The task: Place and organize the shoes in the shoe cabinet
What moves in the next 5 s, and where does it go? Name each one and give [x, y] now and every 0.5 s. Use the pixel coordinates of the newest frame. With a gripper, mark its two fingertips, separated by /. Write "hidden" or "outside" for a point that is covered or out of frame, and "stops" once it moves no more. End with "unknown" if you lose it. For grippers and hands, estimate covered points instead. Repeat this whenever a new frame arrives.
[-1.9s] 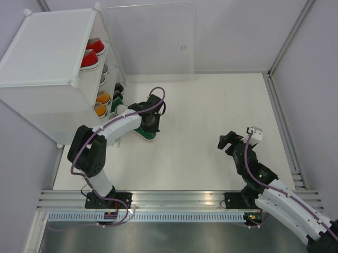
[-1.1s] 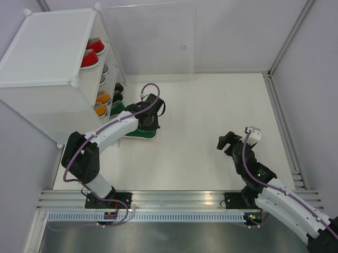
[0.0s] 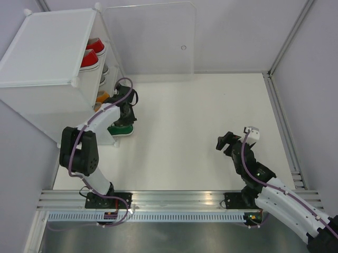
green sneaker: [112, 129] [108, 129] [108, 129] [104, 129] [100, 129] [98, 129] stops
robot's left gripper: [130, 125]/[130, 125] [120, 124]/[129, 123] [135, 117]/[149, 117] [137, 128]/[148, 127] [123, 129]/[135, 127] [121, 129]/[132, 126] [119, 133]/[132, 130] [131, 122]/[145, 120] [134, 105]/[147, 104] [123, 112]/[135, 110] [121, 114]/[133, 112]

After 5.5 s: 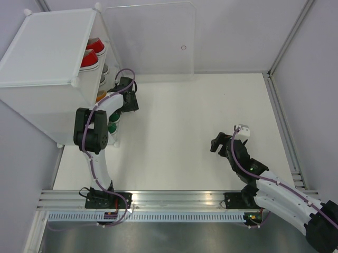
translucent cabinet door: [154, 43] [154, 43] [154, 43] [154, 43] [154, 43] [154, 43] [154, 43] [154, 43] [154, 43] [150, 51] [136, 68]
robot's left gripper: [121, 113]/[133, 111] [122, 114]/[135, 112] [129, 101]/[142, 100] [132, 97]/[144, 96] [124, 99]/[136, 98] [139, 88]/[154, 88] [123, 94]/[142, 95] [119, 114]/[138, 117] [118, 113]/[136, 116] [115, 113]/[134, 115] [93, 117]/[114, 121]
robot's right gripper: [212, 141]/[228, 144] [212, 141]/[227, 144] [212, 141]/[227, 144] [210, 141]/[225, 143] [210, 141]/[225, 143] [204, 132]/[220, 134] [203, 84]/[219, 87] [196, 70]/[209, 70] [187, 64]/[198, 58] [176, 86]/[184, 78] [140, 134]/[145, 118]

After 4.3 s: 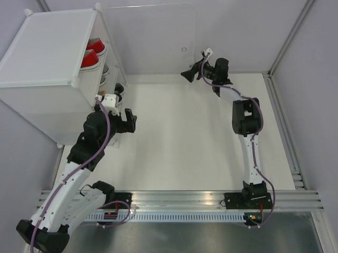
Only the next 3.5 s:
translucent cabinet door: [154, 44] [142, 65] [124, 72] [111, 77] [111, 77] [109, 78] [107, 79] [106, 79]
robot's left gripper: [117, 113]/[135, 116] [104, 114]/[124, 117] [82, 131]/[102, 133] [68, 145]/[89, 144] [67, 147]/[88, 146] [67, 147]/[87, 145] [65, 150]/[86, 147] [57, 158]/[78, 153]
robot's right gripper: [181, 74]/[189, 66] [159, 110]/[165, 98] [111, 158]/[115, 141] [100, 164]/[105, 146] [122, 148]/[133, 132] [96, 139]/[104, 122] [130, 141]/[142, 125] [213, 126]/[235, 125]

